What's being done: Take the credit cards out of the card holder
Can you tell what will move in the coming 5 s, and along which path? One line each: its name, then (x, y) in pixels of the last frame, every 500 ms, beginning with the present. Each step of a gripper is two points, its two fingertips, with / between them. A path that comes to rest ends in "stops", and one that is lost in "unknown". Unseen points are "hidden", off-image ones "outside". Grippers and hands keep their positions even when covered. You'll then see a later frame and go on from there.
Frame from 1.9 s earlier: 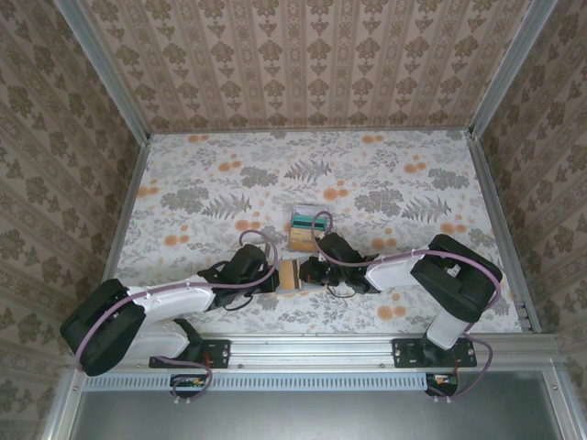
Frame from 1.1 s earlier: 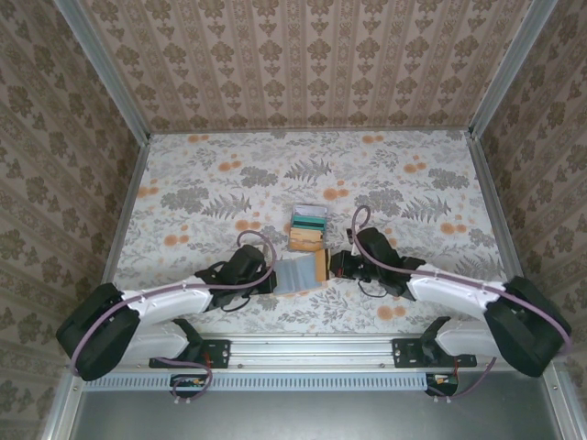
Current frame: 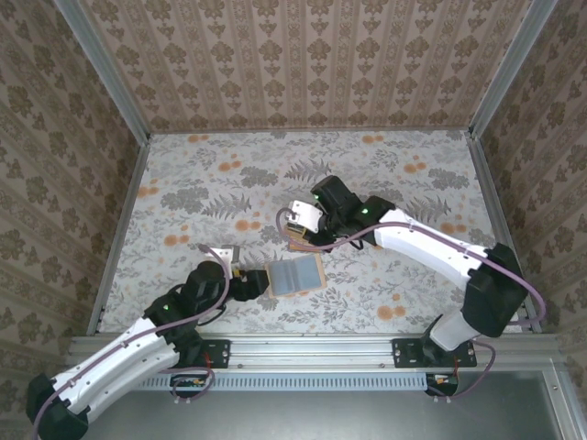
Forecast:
robot's left gripper: (244, 272)/(266, 273) (242, 274)/(264, 275) (240, 274)/(262, 275) (240, 274)/(262, 274) (252, 280)/(269, 281) (270, 280)/(277, 280) (269, 279)/(277, 279) (269, 280)/(277, 280) (270, 281)/(278, 281) (277, 279)/(288, 278) (274, 275)/(288, 275)
robot's right gripper: (305, 233)/(305, 233) (306, 231)/(306, 231) (307, 233)/(307, 232) (307, 230)/(309, 222) (308, 228)/(313, 223) (326, 270)/(331, 269) (317, 275)/(322, 274) (320, 273)/(327, 272) (318, 277)/(322, 276) stops

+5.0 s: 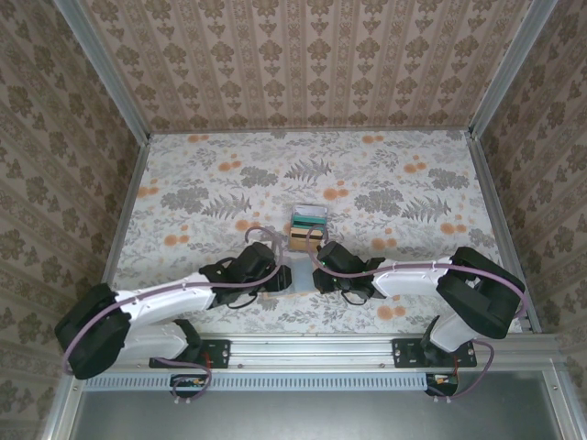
robot's left gripper: (274, 275)/(287, 275) (265, 279)/(279, 278) (268, 280)/(281, 279) (272, 278)/(291, 277) (279, 278)/(296, 279) (294, 276)/(306, 277) (272, 270)/(276, 270) (266, 279)/(267, 279) (268, 281)/(268, 281) (272, 281)/(272, 281) (267, 281)/(267, 281)
robot's right gripper: (316, 278)/(321, 277) (315, 279)/(319, 278) (314, 279)/(319, 278) (314, 279)/(319, 278) (314, 278)/(318, 278) (324, 277)/(329, 276) (315, 273)/(320, 273) (290, 275)/(293, 274) (284, 278)/(287, 277) stops

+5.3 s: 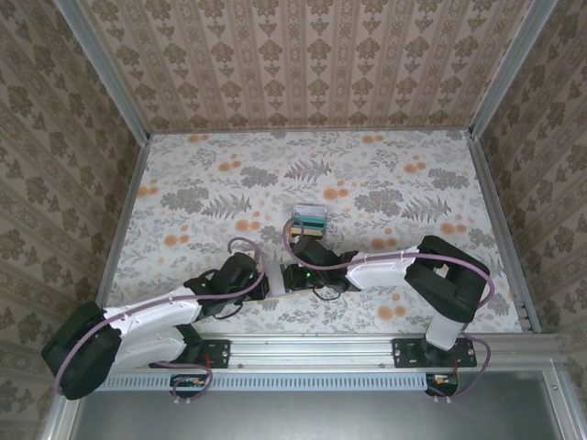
white credit card: (275, 280) (276, 280) (277, 279) (279, 278) (282, 277) (279, 278) (278, 279) (277, 278) (280, 276) (279, 277) (293, 271)
robot's right gripper: (286, 279)/(290, 279) (286, 278)/(291, 278) (287, 280)/(291, 279) (289, 278)/(289, 278) (295, 277)/(295, 277) (290, 276)/(294, 276) (286, 278)/(290, 278) (287, 277)/(287, 277) (291, 273)/(292, 273) (287, 275)/(290, 275) (298, 271)/(298, 271)

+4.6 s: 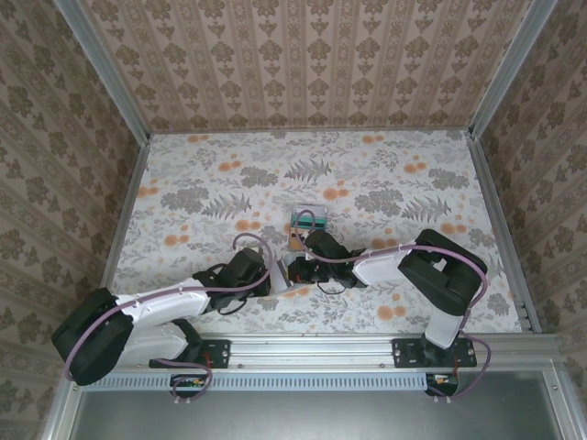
white credit card: (279, 277) (297, 269) (312, 258) (310, 232) (307, 212) stops
robot's left gripper: (266, 281)/(266, 281) (266, 281)/(266, 281) (265, 279)/(265, 279) (247, 275)/(274, 275) (237, 278)/(263, 278) (233, 279)/(259, 278) (230, 278)/(257, 276) (230, 278)/(256, 276) (230, 279)/(256, 277) (231, 279)/(257, 277) (246, 282)/(259, 280)
robot's right gripper: (288, 274)/(289, 274) (302, 270)/(303, 270) (318, 260)/(319, 260) (318, 232)/(318, 232) (311, 214)/(311, 213) (313, 208)/(313, 207) (314, 209)/(314, 209) (315, 208)/(315, 207) (312, 214)/(315, 204) (313, 205)/(319, 196) (314, 237)/(321, 234)

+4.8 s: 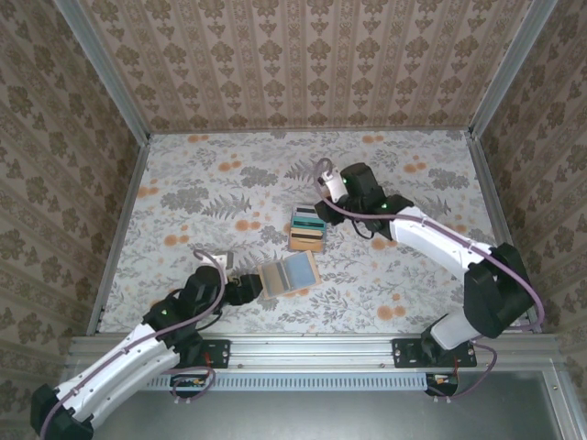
robot's left gripper: (238, 280)/(259, 278) (257, 287)/(266, 287) (260, 280)/(266, 279) (257, 278)/(264, 277) (256, 280)/(263, 279) (256, 281)/(263, 281) (256, 283)/(262, 282) (256, 283)/(263, 282) (260, 282)/(272, 281) (258, 280)/(284, 278) (262, 281)/(287, 280)
robot's right gripper: (317, 207)/(323, 203) (319, 266)/(327, 263) (310, 278)/(316, 276) (306, 281)/(313, 279) stops

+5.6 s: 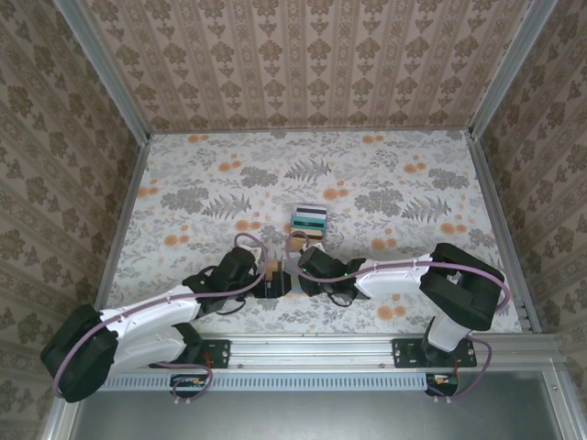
second gold credit card: (271, 277) (267, 276) (267, 276) (268, 275) (269, 276) (271, 277) (271, 277) (275, 276) (279, 275) (281, 275) (293, 274)
robot's left gripper: (263, 281)/(289, 281) (254, 274)/(273, 272) (254, 277)/(260, 276) (255, 278)/(259, 278) (257, 280)/(261, 279) (258, 282)/(262, 282) stops
robot's right gripper: (304, 279)/(311, 277) (307, 273)/(314, 271) (287, 273)/(290, 272) (279, 275)/(282, 275) (281, 273)/(284, 274) (282, 274)/(286, 275) (280, 275)/(283, 275) (286, 274)/(287, 274) (289, 272)/(293, 273) (287, 272)/(289, 273) (303, 271)/(304, 272)

